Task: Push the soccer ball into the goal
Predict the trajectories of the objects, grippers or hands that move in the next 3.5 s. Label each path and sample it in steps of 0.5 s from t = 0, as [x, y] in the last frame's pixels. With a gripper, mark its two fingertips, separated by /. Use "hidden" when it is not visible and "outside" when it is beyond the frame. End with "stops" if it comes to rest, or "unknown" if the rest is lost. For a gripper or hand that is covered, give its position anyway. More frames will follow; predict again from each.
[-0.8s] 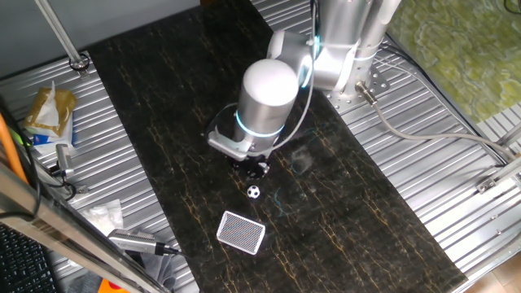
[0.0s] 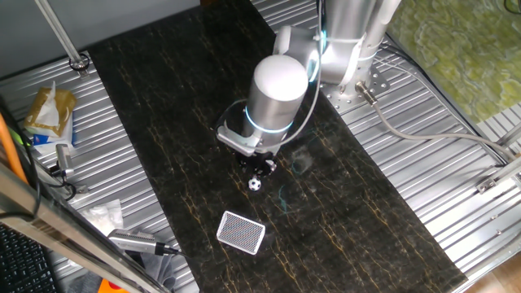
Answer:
small black and white soccer ball: [255, 185] [251, 181] [252, 182] [252, 182] [252, 183] [245, 199] [235, 224] [229, 231]
gripper: [254, 177]/[248, 174] [250, 187]/[244, 183] [247, 183]/[240, 179] [249, 171]/[243, 168] [251, 175]/[245, 172] [247, 191]/[242, 187] [245, 184]/[239, 181] [244, 188]/[238, 184]

